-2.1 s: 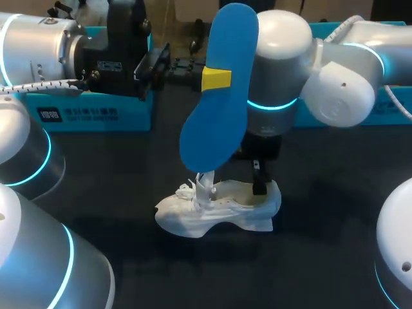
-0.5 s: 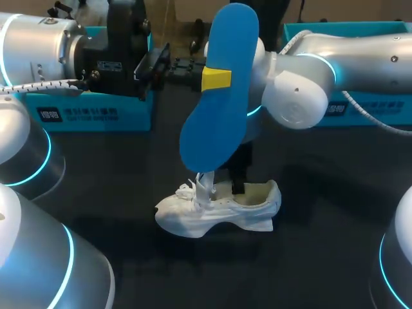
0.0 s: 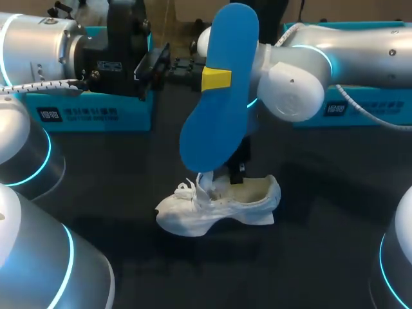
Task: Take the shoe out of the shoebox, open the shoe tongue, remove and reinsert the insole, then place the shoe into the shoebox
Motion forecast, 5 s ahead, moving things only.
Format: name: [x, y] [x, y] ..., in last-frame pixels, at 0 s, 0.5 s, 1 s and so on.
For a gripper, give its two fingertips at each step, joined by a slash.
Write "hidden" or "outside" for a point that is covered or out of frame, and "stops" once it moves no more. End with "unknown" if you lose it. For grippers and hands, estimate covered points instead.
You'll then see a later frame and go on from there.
white sneaker: [217, 207] [216, 196] [210, 190] [208, 183] [212, 177] [214, 181] [217, 189] [220, 196] [222, 201] stops
robot's right gripper: [237, 186]/[237, 184] [235, 182]/[235, 181] [233, 181]/[234, 180] [226, 175]/[227, 174] [225, 183]/[226, 183] [223, 187]/[224, 187] [227, 197]/[229, 197] [230, 204]/[232, 204] [228, 205]/[239, 204] [218, 188]/[250, 191] [234, 180]/[265, 185]

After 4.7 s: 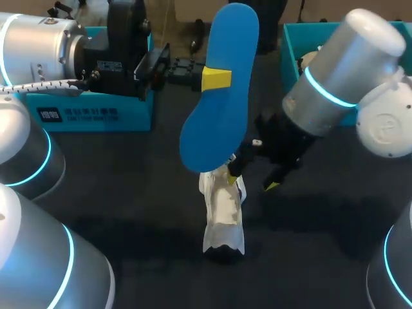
blue and black insole: [221, 91] [221, 91] [221, 91] [221, 91] [221, 89] [218, 78] [215, 66] [212, 63] [216, 81] [216, 91] [215, 94]
robot's left gripper: [231, 75]/[231, 77] [231, 75]/[231, 77] [231, 75]/[231, 77] [231, 75]/[231, 77] [231, 75]/[231, 77] [231, 75]/[231, 77] [218, 55]/[218, 57] [222, 58]/[222, 61] [226, 87]/[226, 90] [228, 97]/[227, 99] [223, 105]/[222, 106]
robot's right gripper: [230, 183]/[262, 188] [233, 162]/[261, 170] [261, 129]/[274, 145] [269, 113]/[277, 133] [268, 99]/[272, 123] [262, 85]/[260, 112] stops

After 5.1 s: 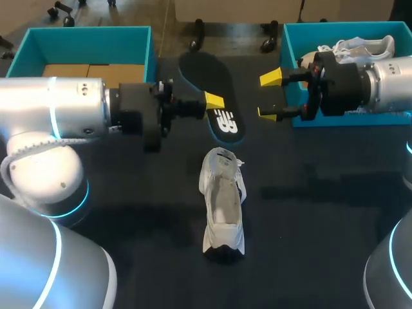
blue and black insole: [214, 95] [218, 93] [219, 99] [221, 106] [222, 110] [222, 111] [222, 111] [222, 111] [222, 111] [222, 109] [222, 107]
robot's left gripper: [224, 104]/[223, 106] [229, 99]/[229, 101] [228, 108]/[228, 109] [230, 116]/[229, 117] [230, 119]/[230, 120] stops
robot's right gripper: [260, 84]/[259, 111] [260, 84]/[259, 111] [260, 84]/[259, 111] [248, 85]/[249, 112] [238, 87]/[241, 113] [231, 90]/[236, 115] [225, 99]/[227, 110] [224, 102]/[225, 110] [223, 102]/[224, 108] [223, 103]/[223, 105] [222, 103]/[222, 104]

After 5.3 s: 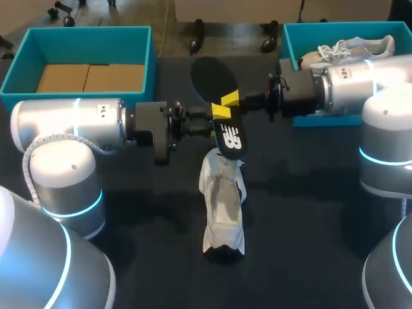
blue and black insole: [221, 106] [221, 113] [220, 118] stops
robot's left gripper: [229, 114]/[226, 126] [198, 101]/[191, 124] [180, 86]/[165, 108] [184, 79]/[163, 100] [191, 51]/[165, 76] [213, 42]/[179, 64] [234, 47]/[196, 64] [237, 50]/[196, 60] [236, 44]/[196, 55] [216, 63]/[177, 81] [189, 64]/[161, 92]
robot's right gripper: [222, 104]/[222, 105] [222, 113]/[222, 114] [220, 116]/[220, 117] stops

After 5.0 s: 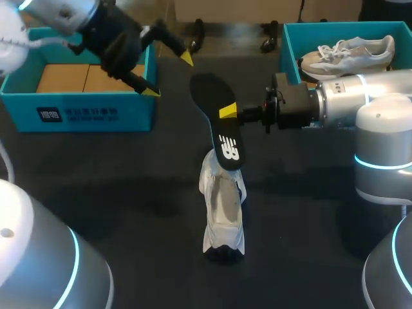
blue and black insole: [219, 119] [219, 119] [219, 119] [219, 119] [212, 119] [212, 122] [211, 123] [210, 124] [210, 125] [210, 126] [199, 135]
robot's left gripper: [189, 64]/[161, 92] [180, 72]/[162, 104] [181, 88]/[172, 120] [185, 91]/[180, 123] [198, 94]/[196, 126] [205, 101]/[203, 120] [206, 107]/[205, 120] [207, 109]/[206, 119] [210, 106]/[210, 114] [212, 110]/[212, 112] [202, 117]/[202, 120]
robot's right gripper: [220, 115]/[220, 116] [220, 115]/[220, 116] [220, 115]/[220, 116] [220, 115]/[220, 116] [213, 116]/[213, 117] [213, 118]/[213, 119] [211, 120]/[211, 121] [211, 120]/[211, 121] [210, 121]/[210, 122] [210, 120]/[210, 124] [227, 121]/[231, 136]

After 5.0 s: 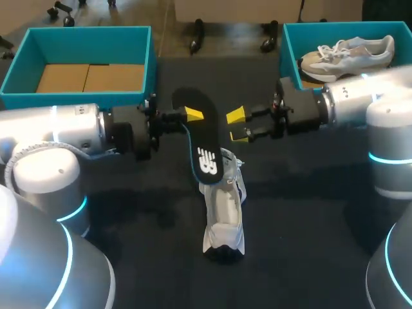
blue and black insole: [199, 135] [189, 160] [180, 171] [180, 176] [180, 181] [180, 184] [178, 183] [189, 189] [196, 199] [203, 206] [212, 203]
robot's left gripper: [202, 117]/[202, 120] [193, 142]/[192, 144] [186, 152]/[185, 155] [194, 161]/[193, 163] [185, 166]/[184, 168] [186, 173]/[185, 176] [187, 183]/[186, 186] [198, 187]/[197, 190] [203, 198]/[202, 201] [213, 208]/[212, 211] [220, 205]/[219, 208]
robot's right gripper: [227, 121]/[231, 136] [229, 120]/[238, 134] [248, 133]/[254, 132] [253, 146]/[254, 132] [262, 171]/[259, 142] [265, 176]/[263, 143] [264, 204]/[256, 168] [258, 211]/[251, 176] [254, 217]/[249, 182] [253, 228]/[247, 194] [251, 230]/[245, 196]

